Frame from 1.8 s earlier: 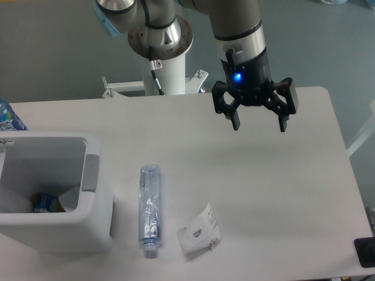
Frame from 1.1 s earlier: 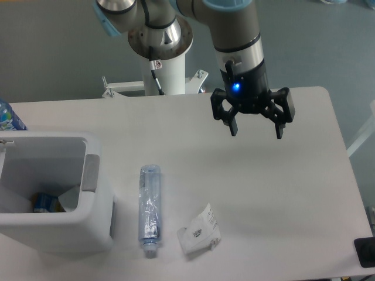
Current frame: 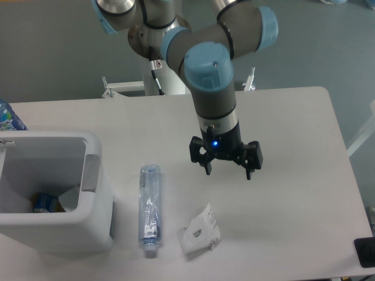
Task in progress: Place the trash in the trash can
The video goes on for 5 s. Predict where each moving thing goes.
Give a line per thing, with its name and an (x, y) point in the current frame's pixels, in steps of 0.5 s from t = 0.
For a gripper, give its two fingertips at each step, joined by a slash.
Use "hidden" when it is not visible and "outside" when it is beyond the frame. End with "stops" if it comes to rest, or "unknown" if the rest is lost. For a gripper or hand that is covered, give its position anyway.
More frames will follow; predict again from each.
crumpled white wrapper: (200, 232) (200, 232) (200, 232) (200, 232) (200, 233) (198, 235) (196, 235) (184, 216) (144, 189) (62, 176) (59, 191)
gripper: (247, 178)/(210, 173) (234, 197)/(199, 191) (215, 220)/(182, 211) (212, 225)/(180, 216) (207, 230)/(185, 223) (196, 228)/(196, 228) (199, 222)/(199, 222) (204, 201)/(204, 201) (158, 163)/(158, 163) (70, 150)/(70, 150) (60, 164)/(14, 150)

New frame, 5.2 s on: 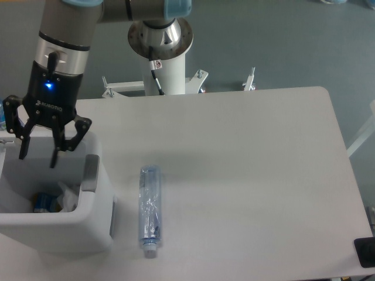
clear plastic bottle: (150, 210) (150, 210) (150, 210) (150, 210) (150, 210) (150, 210) (150, 210) (150, 209) (151, 209) (157, 207) (195, 203)
gripper: (63, 163)/(13, 149) (131, 166)/(81, 159) (184, 198)/(142, 195) (205, 232)/(169, 231) (190, 241)/(156, 240) (179, 251)/(145, 250) (170, 252)/(138, 252) (159, 252)/(140, 251) (154, 250)/(146, 250) (154, 250)/(150, 250) (212, 249)/(205, 250)

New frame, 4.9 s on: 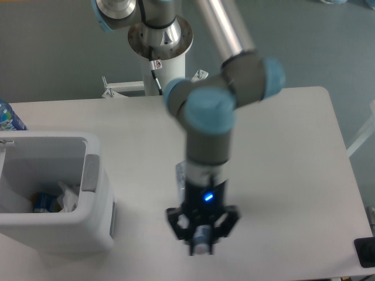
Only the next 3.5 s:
crumpled white wrapper: (68, 198) (68, 198) (68, 198) hidden (68, 198) hidden hidden (59, 205)
clear plastic bottle: (193, 204) (216, 189) (148, 177) (54, 173) (28, 187) (45, 183) (42, 183) (39, 182)
gripper: (203, 249)/(197, 249) (254, 229)/(246, 230) (172, 214)/(163, 214) (64, 208)/(55, 207) (25, 221)/(15, 220) (44, 233)/(8, 228) (79, 221)/(18, 209) (219, 187)/(161, 190)

